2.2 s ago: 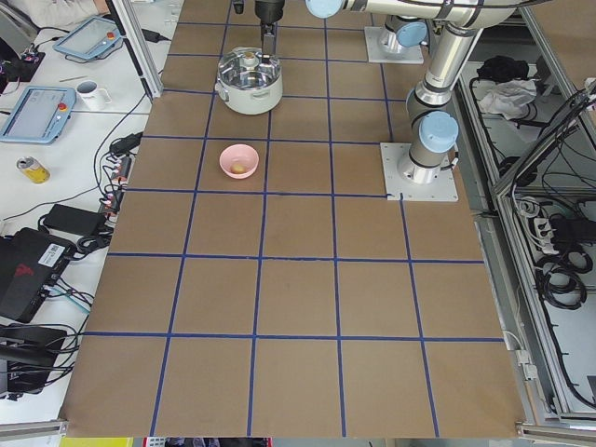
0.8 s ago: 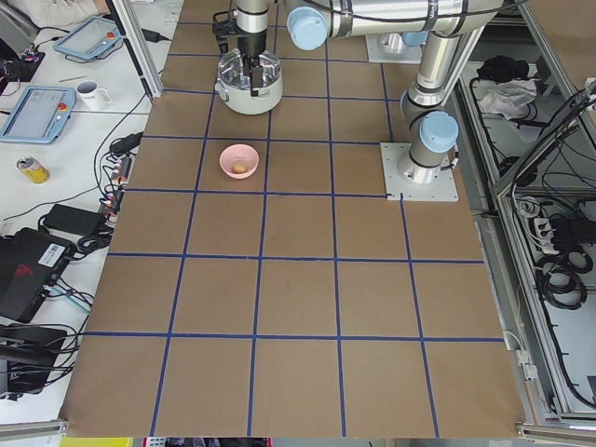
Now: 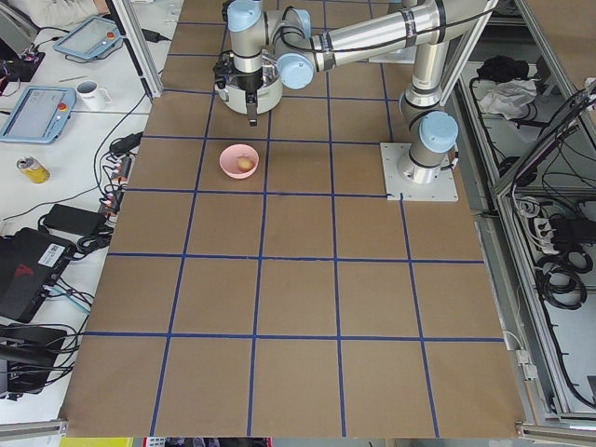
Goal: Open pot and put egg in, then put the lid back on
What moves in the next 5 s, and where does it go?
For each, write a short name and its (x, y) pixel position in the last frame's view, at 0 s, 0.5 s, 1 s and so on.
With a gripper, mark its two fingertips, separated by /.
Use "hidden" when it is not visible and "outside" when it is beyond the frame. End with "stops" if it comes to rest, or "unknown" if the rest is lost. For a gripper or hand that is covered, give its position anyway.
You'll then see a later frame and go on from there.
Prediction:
glass pot lid: (249, 67) (249, 67) (249, 60) (248, 28) (249, 9) (251, 5) (250, 3) stops
robot's left gripper: (254, 125)/(253, 107) (248, 130)/(254, 110) (240, 148)/(249, 129) (232, 162)/(241, 143) (234, 165)/(242, 145) (238, 173)/(245, 153) (235, 170)/(242, 151) (236, 169)/(242, 151) (236, 172)/(243, 155) stops
robot's right gripper: (246, 63)/(251, 50) (246, 64)/(249, 55) (247, 54)/(248, 47) (247, 18)/(247, 12) outside outside outside outside stops

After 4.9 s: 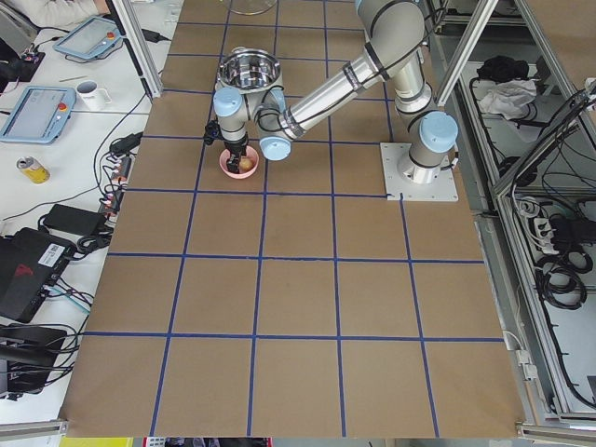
brown egg: (246, 164) (246, 164) (245, 164) (244, 164) (242, 164) (244, 126) (247, 96) (251, 78) (253, 65) (250, 75) (250, 78)
robot's left gripper: (238, 173)/(244, 156) (239, 173)/(245, 158) (240, 173)/(245, 159) (240, 172)/(244, 163) (237, 168)/(240, 159) (239, 148)/(242, 138) (243, 91)/(244, 82) (248, 69)/(248, 60) (249, 72)/(249, 63) (246, 81)/(246, 72) (245, 86)/(246, 77)

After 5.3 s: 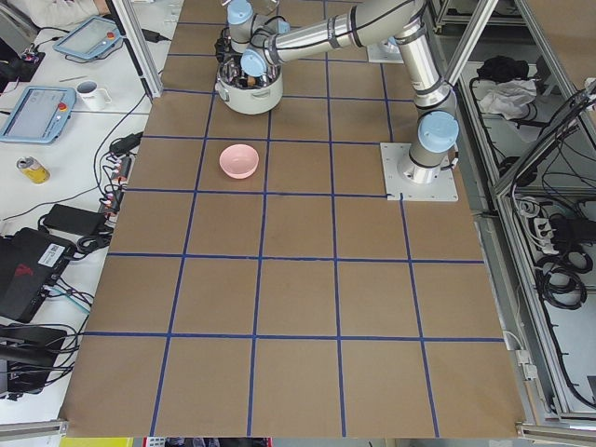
glass pot lid: (250, 1) (250, 1) (250, 1) (250, 1) (250, 1) (249, 3) (249, 5) (249, 15) (250, 27) (250, 39) (250, 52)
robot's left gripper: (245, 87)/(246, 78) (246, 87)/(246, 78) (246, 88)/(246, 77) (247, 91)/(248, 75) (245, 84)/(245, 67) (242, 70)/(243, 51) (241, 65)/(241, 45) (245, 66)/(247, 46) (263, 66)/(267, 48) (272, 67)/(277, 49) (273, 68)/(278, 50)
robot's right gripper: outside outside outside outside outside outside outside (248, 1)/outside (249, 18)/(249, 11) (247, 38)/(246, 31) (248, 52)/(248, 46)

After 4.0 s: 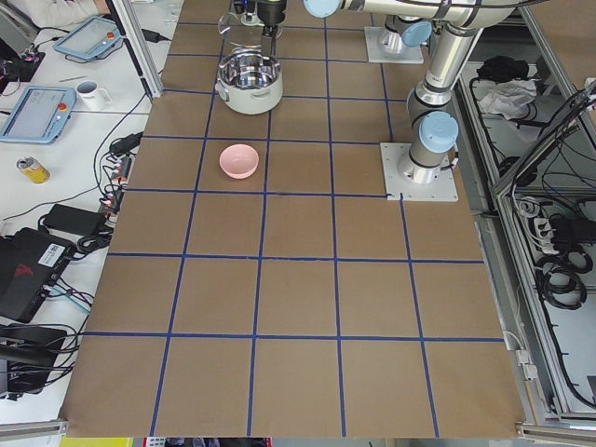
glass pot lid: (250, 28) (250, 40) (250, 53) (250, 63) stops
robot's right gripper: (249, 20)/(249, 13) (247, 40)/(246, 33) (248, 53)/(248, 46) (249, 56)/(249, 50) (250, 60)/(250, 53) (250, 61)/(250, 54) (249, 61)/(249, 54) (250, 62)/(250, 56) (250, 61)/(250, 53) (251, 53)/(251, 41) (251, 35)/(250, 22)

